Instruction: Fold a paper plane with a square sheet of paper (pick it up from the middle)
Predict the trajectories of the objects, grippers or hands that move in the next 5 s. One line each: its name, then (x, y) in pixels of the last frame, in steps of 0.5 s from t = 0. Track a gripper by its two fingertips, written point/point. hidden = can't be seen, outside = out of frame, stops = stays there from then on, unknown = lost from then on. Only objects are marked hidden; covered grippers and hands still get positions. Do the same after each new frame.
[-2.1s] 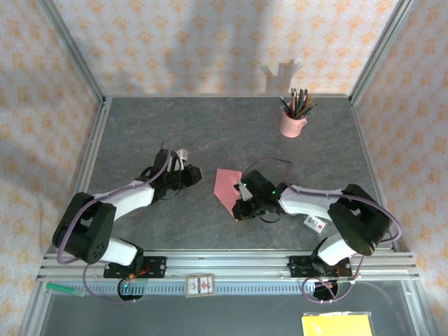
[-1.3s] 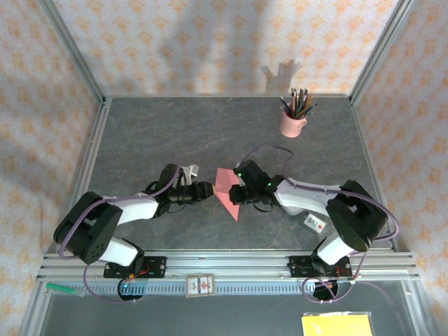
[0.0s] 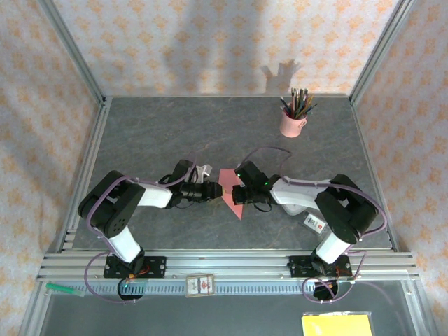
pink folded paper: (232, 190) (233, 190) (233, 190) (233, 191) (230, 192) (222, 194) (214, 196) stops
robot's left gripper: (220, 194)/(224, 192) (217, 190)/(223, 188) (220, 191)/(226, 189) (225, 190)/(229, 188) (226, 192)/(228, 191) (222, 191)/(222, 191) (207, 197)/(207, 197) stops
robot's right gripper: (235, 196)/(236, 196) (239, 190)/(240, 190) (240, 193)/(241, 193) (240, 194)/(242, 194) (240, 194)/(241, 194) (236, 187)/(241, 186) (224, 197)/(234, 191) (215, 210)/(223, 203) (215, 208)/(223, 202) (213, 205)/(218, 201) (215, 203)/(216, 202)

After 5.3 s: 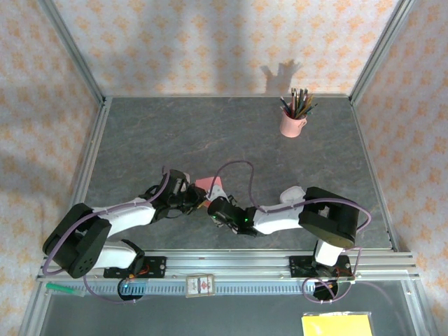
pink folded paper: (212, 196) (215, 197) (216, 198) stops
robot's right gripper: (216, 203)/(216, 203) (221, 207)/(221, 207) (223, 206)/(223, 206) (224, 207)/(224, 207) (225, 207)/(225, 207) (225, 208)/(225, 208) (225, 207)/(225, 207) (226, 207)/(226, 207) (229, 207)/(229, 207) (222, 205)/(222, 205) (226, 205)/(226, 205)

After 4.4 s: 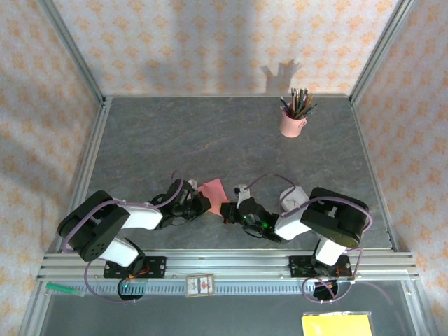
robot's left gripper: (211, 205)/(211, 205) (210, 205)/(211, 205) (209, 205)/(209, 204) (208, 201)/(210, 199) (201, 190)/(206, 188) (196, 191)/(202, 188) (197, 192)/(202, 189) (199, 195)/(205, 192) (199, 194)/(205, 192) (204, 197)/(209, 193) (211, 195)/(217, 190)
robot's right gripper: (221, 204)/(221, 204) (224, 205)/(224, 205) (226, 204)/(226, 204) (226, 207)/(226, 207) (224, 209)/(224, 209) (224, 204)/(226, 203) (227, 208)/(230, 205) (226, 206)/(229, 203) (227, 206)/(231, 202) (228, 202)/(229, 202) (227, 202)/(227, 202)

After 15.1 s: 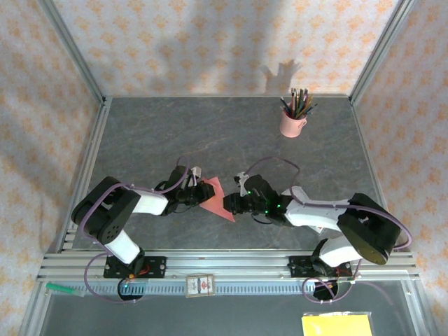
robot's right gripper: (223, 202)/(226, 201) (219, 209)/(220, 209) (221, 209)/(223, 209) (224, 212)/(225, 211) (228, 215)/(229, 215) (232, 210)/(232, 210) (218, 213)/(218, 213) (222, 216)/(222, 216) (225, 217)/(225, 217) (229, 220)/(229, 220) (231, 223)/(231, 223)

